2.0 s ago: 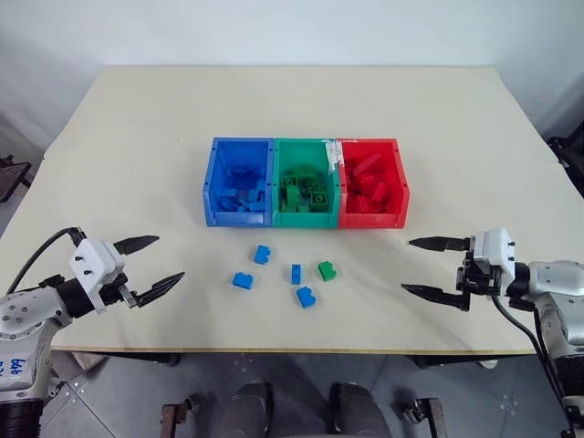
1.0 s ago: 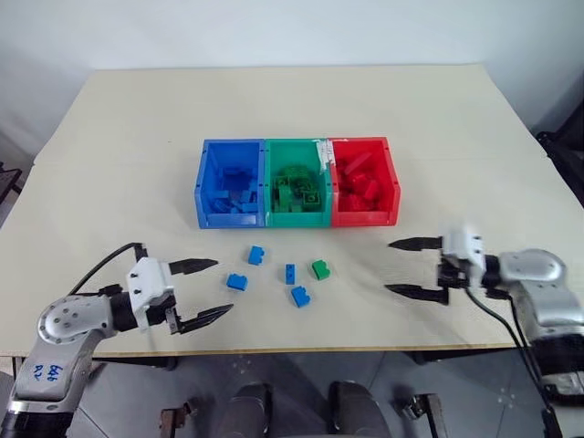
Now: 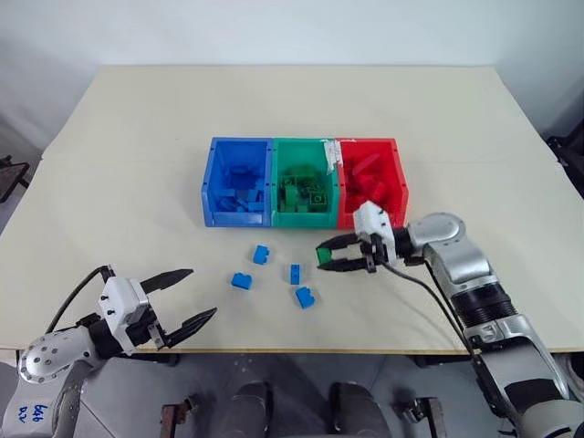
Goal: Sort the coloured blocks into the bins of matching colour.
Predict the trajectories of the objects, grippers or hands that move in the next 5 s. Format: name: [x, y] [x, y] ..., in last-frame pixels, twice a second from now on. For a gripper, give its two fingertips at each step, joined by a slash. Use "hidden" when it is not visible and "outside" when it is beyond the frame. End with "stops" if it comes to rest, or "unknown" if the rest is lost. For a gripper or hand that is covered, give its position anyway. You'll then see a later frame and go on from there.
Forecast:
green block: [324, 255] [309, 228] [294, 200] [290, 195] [294, 195] stops
blue block: [306, 297] [306, 297] [306, 297] [304, 297] [307, 296] [312, 296] [312, 295] [313, 288] [315, 288] [307, 278] [296, 262]
left gripper: [193, 270]/[217, 308] [203, 265]/[224, 305] [213, 260]/[230, 301] [211, 259]/[227, 300] [227, 262]/[237, 306] [319, 265]/[308, 309] [323, 283]/[307, 317] [318, 297]/[316, 302] [324, 276]/[314, 300] [314, 262]/[302, 292] [297, 250]/[292, 273]
right gripper: [316, 248]/[317, 267] [345, 232]/[340, 261] [375, 215]/[363, 255] [397, 237]/[386, 280] [399, 251]/[391, 296] [443, 276]/[430, 320] [450, 285]/[433, 330] [442, 267]/[423, 314] [429, 263]/[414, 308] [422, 260]/[408, 305] [413, 250]/[398, 294]

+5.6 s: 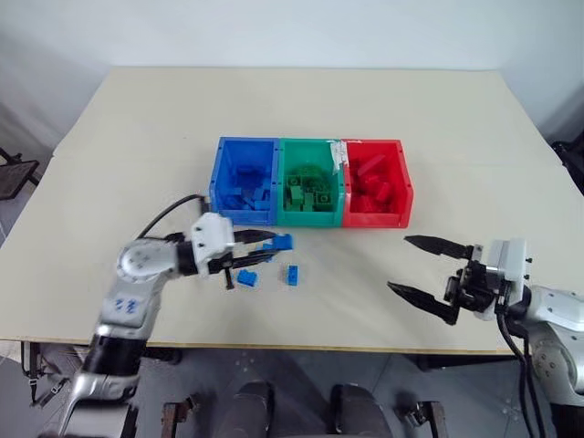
blue block: [283, 242] [260, 224] [261, 204] [263, 185] stops
blue block: [293, 275] [294, 275] [294, 275] [294, 275] [295, 275] [292, 276] [292, 269] [274, 227] [235, 181] [232, 192] [235, 191]
left gripper: [277, 235]/[281, 250] [230, 230]/[240, 250] [201, 225]/[215, 254] [172, 220]/[191, 257] [250, 240]/[252, 283] [298, 256]/[290, 292] [298, 261]/[296, 283] [276, 217]/[283, 236] [225, 165]/[249, 184] [183, 193]/[213, 222] [176, 234]/[198, 268]
right gripper: [403, 237]/[387, 282] [400, 230]/[383, 276] [399, 231]/[383, 276] [398, 231]/[383, 276] [417, 246]/[401, 291] [440, 266]/[421, 310] [427, 261]/[409, 306] [404, 241]/[387, 284] [390, 214]/[369, 253] [377, 220]/[362, 262] [376, 240]/[370, 286]

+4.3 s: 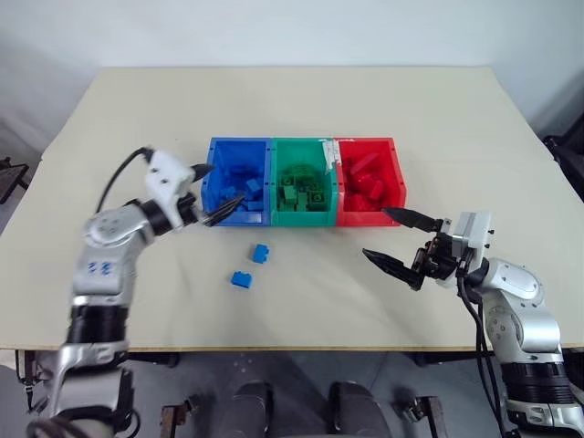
blue block: [253, 185] [260, 185] [260, 185] [262, 185] [265, 185] [262, 185] [264, 184] [262, 184] [251, 192] [258, 193] [258, 193]
blue block: [229, 193] [235, 191] [235, 191] [238, 191] [241, 191] [237, 191] [239, 191] [236, 191] [227, 192] [235, 191] [234, 191]
blue block: [261, 254] [266, 253] [266, 253] [268, 252] [270, 251] [269, 250] [257, 211] [248, 193] [238, 187] [246, 185] [246, 185]
left gripper: [214, 167]/[245, 194] [137, 232]/[165, 264] [234, 236]/[248, 274] [257, 238]/[275, 269] [261, 239]/[286, 261] [264, 246]/[275, 256] [249, 210]/[262, 220] [242, 165]/[262, 174] [154, 223]/[179, 248] [178, 242]/[194, 279] [234, 256]/[236, 289]
right gripper: [381, 209]/[361, 249] [370, 235]/[364, 282] [386, 247]/[378, 292] [392, 253]/[382, 297] [393, 251]/[381, 296] [393, 247]/[381, 291] [393, 247]/[378, 290] [405, 225]/[380, 264] [387, 233]/[374, 278] [383, 249]/[375, 296] [403, 266]/[390, 313]

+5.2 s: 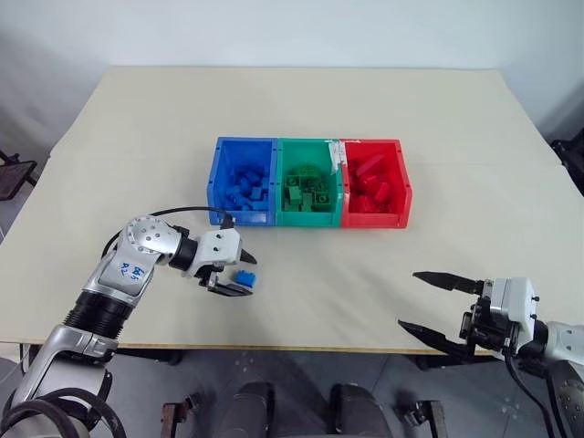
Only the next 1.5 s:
blue block: [245, 278] [254, 268] [246, 179] [237, 178]
left gripper: [257, 263]/[253, 293] [260, 261]/[259, 277] [243, 173]/[257, 184] [210, 178]/[229, 203]
right gripper: [412, 274]/[397, 320] [407, 266]/[390, 311] [399, 226]/[372, 267] [400, 222]/[377, 264]

